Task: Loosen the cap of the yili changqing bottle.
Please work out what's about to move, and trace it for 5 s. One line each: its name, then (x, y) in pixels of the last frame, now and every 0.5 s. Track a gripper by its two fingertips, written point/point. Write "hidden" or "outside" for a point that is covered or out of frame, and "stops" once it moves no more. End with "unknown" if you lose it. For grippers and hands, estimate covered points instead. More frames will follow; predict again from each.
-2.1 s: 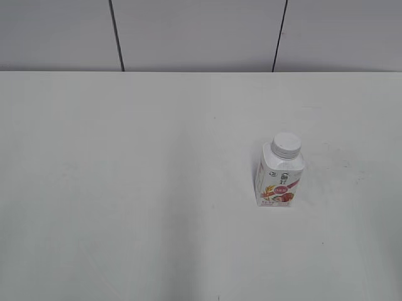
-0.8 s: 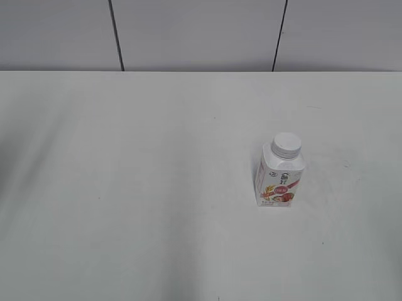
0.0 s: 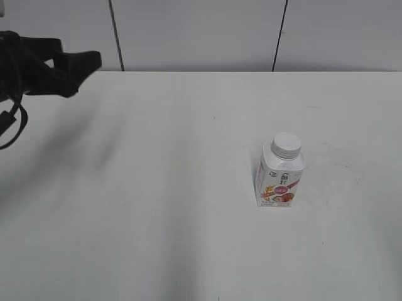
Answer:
white yogurt bottle: (279, 174) (279, 174) (279, 174) (279, 174) (279, 174) (279, 175) (280, 175) (280, 176) (263, 172) (219, 161) (201, 159)
white bottle cap: (286, 144) (286, 144) (286, 144) (286, 144) (286, 144) (286, 145) (286, 146) (287, 146) (270, 143) (223, 131) (204, 129)
robot's left gripper: (65, 43)/(93, 53) (150, 87)/(160, 113) (212, 129)/(218, 158) (253, 150)/(260, 179) (274, 158)/(281, 187) (288, 160)/(295, 190) (287, 165)/(293, 191) (287, 167)/(292, 188) (273, 161)/(277, 181) (221, 155)/(224, 173) (204, 151)/(207, 168)

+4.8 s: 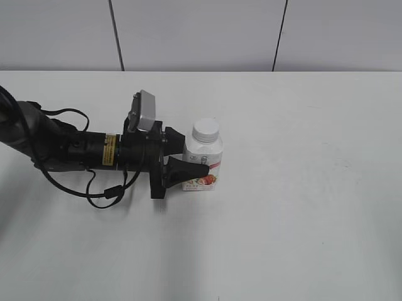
white bottle cap: (206, 129) (202, 130) (197, 130) (197, 132) (198, 134) stops
robot's left gripper: (208, 152)/(211, 169) (204, 152)/(207, 169) (204, 153)/(206, 171) (204, 155)/(206, 173) (204, 158)/(206, 176) stops
robot's right gripper: outside outside outside outside outside outside (335, 99)/(366, 114) (232, 85)/(263, 94) (193, 110)/(223, 117) (179, 125)/(210, 130) (181, 131)/(211, 135)

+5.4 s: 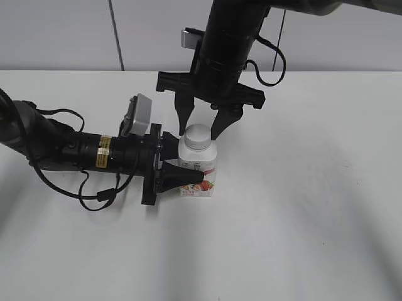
white bottle cap: (198, 135) (198, 135) (198, 136) (198, 136) (197, 136) (197, 136) (197, 136) (197, 134) (197, 132) (202, 124) (215, 109)
robot's right gripper: (181, 132)/(209, 136) (182, 134)/(208, 137) (182, 136)/(206, 135) (184, 142)/(200, 131) (190, 145)/(195, 129) (194, 146)/(191, 128) (196, 146)/(191, 128) (197, 142)/(189, 124) (199, 142)/(188, 124) (196, 136)/(186, 118) (195, 119)/(190, 100)

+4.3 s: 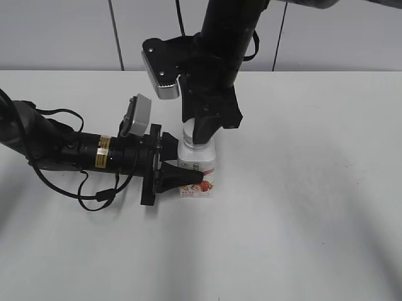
white bottle cap: (197, 130) (210, 116) (222, 101) (276, 110) (342, 126) (375, 139) (372, 145) (369, 152) (367, 155) stops
robot's left gripper: (204, 162)/(205, 179) (204, 162)/(204, 180) (204, 162)/(204, 180) (204, 163)/(204, 180) (204, 162)/(204, 180) (204, 162)/(205, 179) (204, 162)/(205, 179) (204, 162)/(205, 179) (205, 160)/(205, 178) (204, 151)/(205, 179) (206, 108)/(206, 137)
robot's right gripper: (198, 139)/(187, 121) (196, 129)/(187, 110) (211, 109)/(215, 91) (273, 83)/(288, 76) (347, 116)/(365, 117) (363, 140)/(381, 139) (358, 156)/(376, 155) (353, 155)/(376, 155) (354, 121)/(379, 123) (361, 102)/(387, 105) (373, 63)/(401, 68)

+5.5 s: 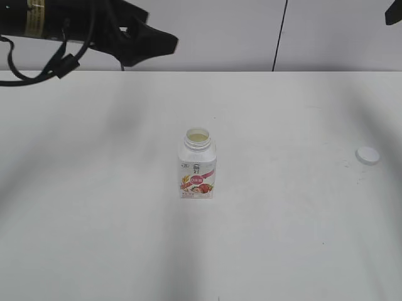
robot's left gripper: (150, 18)/(171, 38) (62, 14)/(95, 24) outside/(36, 37) (3, 58)/(44, 58) outside/(9, 118) outside outside outside stops
robot's right gripper: (388, 21)/outside (384, 24)/outside (384, 25)/outside (395, 9)/outside outside outside outside outside stops

